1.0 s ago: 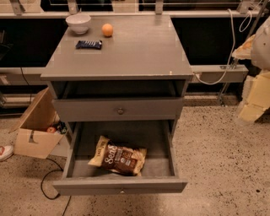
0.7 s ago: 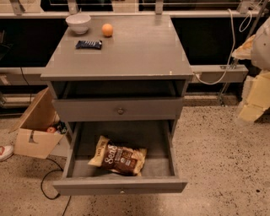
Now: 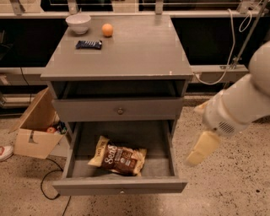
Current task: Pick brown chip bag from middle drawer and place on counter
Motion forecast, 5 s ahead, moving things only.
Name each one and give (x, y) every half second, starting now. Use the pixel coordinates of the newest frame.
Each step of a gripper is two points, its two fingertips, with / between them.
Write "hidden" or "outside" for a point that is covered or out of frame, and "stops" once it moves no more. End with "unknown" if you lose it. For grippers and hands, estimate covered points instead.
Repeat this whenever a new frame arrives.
brown chip bag: (119, 157) (119, 157) (119, 157) (119, 157) (119, 157) (119, 157) (119, 157) (119, 157) (119, 157) (118, 156) (119, 150)
robot gripper: (187, 164)/(194, 110) (173, 167)/(184, 117) (165, 167)/(178, 120) (147, 165)/(159, 124) (132, 164)/(144, 126) (120, 162)/(132, 128) (114, 165)/(125, 132) (111, 167)/(121, 138) (110, 166)/(119, 143) (112, 158)/(117, 145) (118, 151)/(121, 143)

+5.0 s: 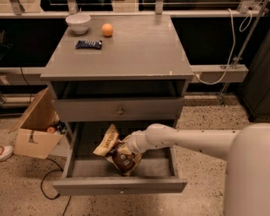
brown chip bag: (119, 150) (119, 141) (130, 133) (145, 124) (151, 105) (153, 80) (150, 58) (146, 39) (144, 31) (146, 30) (143, 31)
robot gripper: (118, 151)/(121, 143) (121, 141)/(125, 132) (133, 132)/(137, 122) (149, 124)/(154, 113) (156, 104)/(160, 93) (157, 79)/(162, 67) (154, 55)/(159, 43) (149, 32)/(154, 21) (146, 24)/(150, 13) stops

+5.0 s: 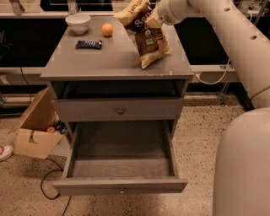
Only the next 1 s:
brown chip bag: (143, 31) (136, 41) (136, 41)
robot gripper: (146, 23)/(150, 12) (144, 31)/(157, 3) (152, 27)/(165, 0)

